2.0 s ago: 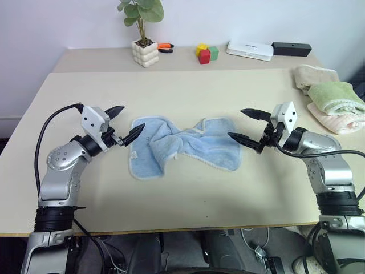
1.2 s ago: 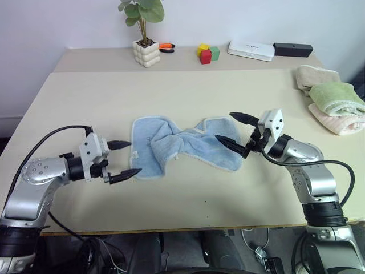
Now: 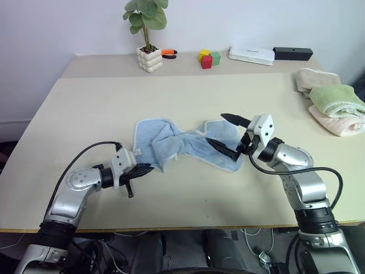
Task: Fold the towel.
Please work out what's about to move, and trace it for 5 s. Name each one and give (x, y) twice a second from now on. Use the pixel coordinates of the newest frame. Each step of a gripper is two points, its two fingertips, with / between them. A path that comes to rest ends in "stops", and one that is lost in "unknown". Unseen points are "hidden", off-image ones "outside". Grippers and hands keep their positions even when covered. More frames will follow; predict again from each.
light blue towel: (187, 146) (186, 142) (186, 141) (182, 138) (170, 68) (172, 86) (174, 118) (176, 139) (180, 154) (182, 160) (183, 160)
left gripper: (151, 165)/(154, 168) (141, 146)/(145, 149) (140, 142)/(145, 145) (133, 126)/(137, 128) (93, 35)/(96, 38) (106, 79)/(108, 82) (110, 130)/(113, 133) (102, 157)/(105, 160) (98, 168)/(102, 172) (104, 158)/(108, 162) (109, 153)/(113, 157)
right gripper: (221, 115)/(205, 138) (225, 151)/(219, 168) (224, 163)/(223, 168) (231, 140)/(230, 143) (249, 40)/(248, 43) (238, 78)/(236, 81) (246, 129)/(245, 132) (258, 165)/(258, 168) (270, 180)/(270, 184) (267, 177)/(268, 184) (261, 179)/(262, 194)

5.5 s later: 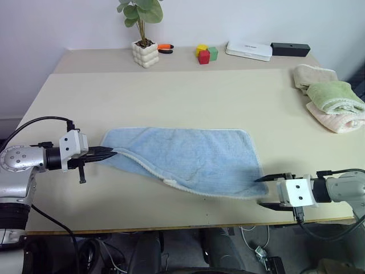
light blue towel: (184, 160) (184, 161) (180, 151) (178, 146) stops
left gripper: (113, 149)/(117, 152) (113, 156)/(118, 160) (109, 140)/(113, 144) (111, 128)/(116, 131) (113, 129)/(118, 133) (114, 125)/(122, 135) (105, 112)/(117, 123) (120, 100)/(123, 102) (144, 123)/(147, 123) (120, 126)/(124, 129) (114, 116)/(130, 126)
right gripper: (254, 181)/(257, 203) (259, 192)/(258, 196) (265, 156)/(264, 160) (253, 136)/(251, 140) (250, 134)/(248, 139) (250, 128)/(246, 139) (248, 113)/(241, 130) (232, 104)/(230, 107) (228, 128)/(225, 129) (245, 130)/(240, 131) (264, 129)/(244, 128)

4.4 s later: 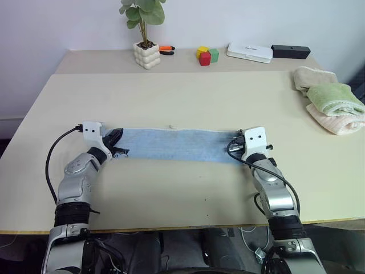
light blue towel: (177, 144) (177, 144) (177, 144) (177, 144) (177, 144) (194, 146) (186, 146) (172, 146) (169, 146) stops
left gripper: (121, 128)/(123, 130) (115, 118)/(129, 127) (120, 119)/(134, 137) (136, 123)/(144, 147) (134, 126)/(144, 148) (135, 125)/(146, 147) (135, 125)/(146, 147) (134, 128)/(145, 149) (134, 128)/(145, 149) (135, 126)/(147, 147) (139, 131)/(152, 150)
right gripper: (241, 130)/(239, 131) (260, 129)/(243, 128) (269, 152)/(249, 147) (257, 167)/(238, 158) (250, 153)/(248, 150) (269, 152)/(267, 149) (227, 143)/(225, 143) (190, 148)/(188, 151) (179, 149)/(172, 161) (182, 121)/(173, 133) (193, 126)/(191, 128)

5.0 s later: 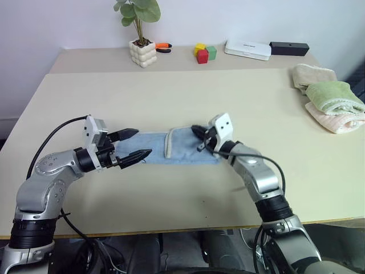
light blue towel: (169, 147) (169, 147) (169, 147) (169, 147) (172, 147) (177, 147) (188, 145) (197, 142) (203, 141) (202, 143) (201, 144)
left gripper: (139, 131)/(152, 150) (135, 141)/(151, 150) (129, 152)/(141, 153) (124, 161)/(131, 155) (120, 153)/(123, 148) (127, 149)/(128, 147) (157, 131)/(158, 129) (200, 133)/(202, 131) (226, 138)/(229, 136) (205, 123)/(213, 122) (185, 107)/(198, 107)
right gripper: (193, 126)/(191, 128) (192, 132)/(185, 140) (210, 128)/(205, 150) (216, 125)/(211, 152) (216, 122)/(209, 149) (217, 116)/(207, 143) (226, 118)/(216, 143) (254, 119)/(243, 144) (257, 119)/(244, 142) (252, 107)/(236, 125) (247, 96)/(228, 108)

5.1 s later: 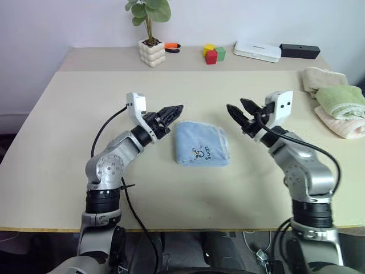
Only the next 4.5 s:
light blue towel: (201, 144) (201, 146) (201, 147) (199, 146) (197, 146) (193, 146) (210, 146) (254, 148) (298, 150) (301, 154)
left gripper: (177, 107)/(183, 106) (184, 122)/(187, 123) (184, 132)/(187, 135) (167, 130)/(174, 140) (150, 128)/(161, 146) (146, 127)/(158, 146) (151, 123)/(163, 142) (162, 118)/(173, 139) (174, 114)/(183, 135) (174, 118)/(184, 139)
right gripper: (240, 99)/(227, 104) (221, 119)/(215, 123) (213, 133)/(210, 135) (218, 137)/(209, 141) (224, 141)/(208, 146) (210, 148)/(203, 148) (221, 150)/(219, 148) (263, 154)/(262, 151) (305, 158)/(305, 154) (319, 163)/(325, 154)

